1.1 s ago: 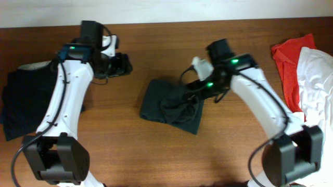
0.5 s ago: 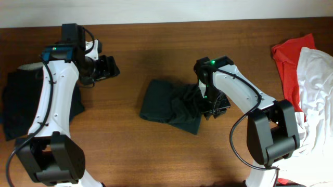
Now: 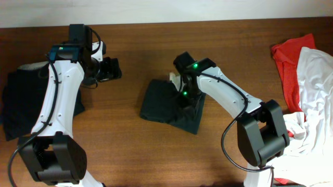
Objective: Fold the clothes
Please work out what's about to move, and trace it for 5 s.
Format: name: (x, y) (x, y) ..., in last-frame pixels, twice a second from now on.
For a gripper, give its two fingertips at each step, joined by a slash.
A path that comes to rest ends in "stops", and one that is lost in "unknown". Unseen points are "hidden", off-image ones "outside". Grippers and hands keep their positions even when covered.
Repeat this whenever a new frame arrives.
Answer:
dark green folded garment: (173, 106) (173, 106) (180, 107) (185, 108) (155, 85) (99, 84) (42, 91) (31, 93) stops
robot's left gripper: (99, 77)/(120, 72) (126, 63)/(146, 65) (132, 113)/(150, 115) (161, 75)/(178, 78) (174, 77)/(174, 77) (39, 61)/(39, 61) outside/(2, 72) (110, 85)/(134, 83) (104, 129)/(130, 130) (88, 144)/(118, 148) (90, 150)/(119, 154)
robot's right gripper: (178, 109)/(179, 109) (194, 108)/(201, 108) (194, 116)/(206, 116) (213, 92)/(235, 90) (217, 96)/(239, 92) (220, 97)/(243, 93) (220, 99)/(243, 95) (219, 109)/(244, 115) (226, 127)/(253, 127) (233, 130)/(261, 128) (225, 117)/(252, 110)

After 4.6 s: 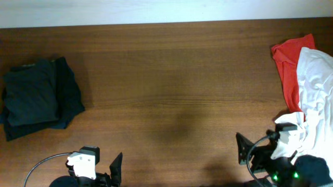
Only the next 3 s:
robot's left gripper: (90, 149)/(119, 153) (90, 150)/(119, 154) (90, 150)/(119, 154) (86, 119)/(114, 118) stops
robot's right gripper: (238, 134)/(266, 131) (225, 117)/(252, 110) stops

